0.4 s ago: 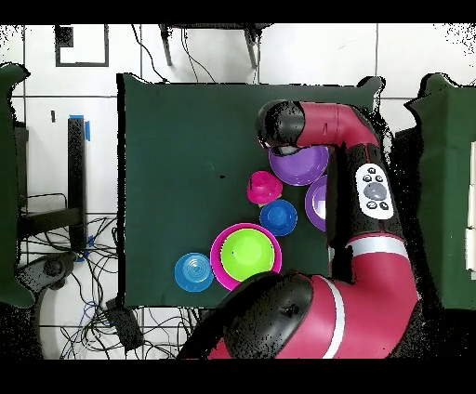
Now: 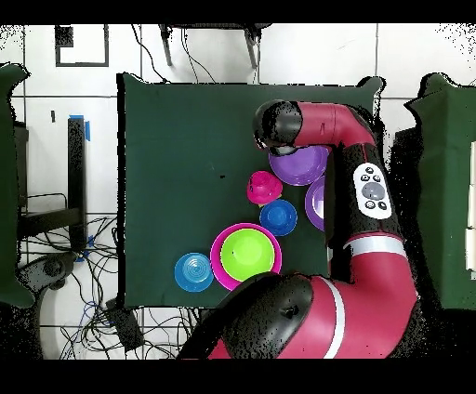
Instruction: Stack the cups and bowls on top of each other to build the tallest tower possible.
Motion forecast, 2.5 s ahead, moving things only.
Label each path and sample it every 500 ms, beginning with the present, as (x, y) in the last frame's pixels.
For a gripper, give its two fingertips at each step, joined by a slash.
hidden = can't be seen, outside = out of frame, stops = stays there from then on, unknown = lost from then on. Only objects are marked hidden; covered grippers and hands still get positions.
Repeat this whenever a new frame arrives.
gripper: (266, 141)/(279, 135) (266, 141)/(279, 135) (266, 141)/(279, 135) (263, 140)/(276, 134) (263, 140)/(276, 134) (269, 137)/(270, 136)

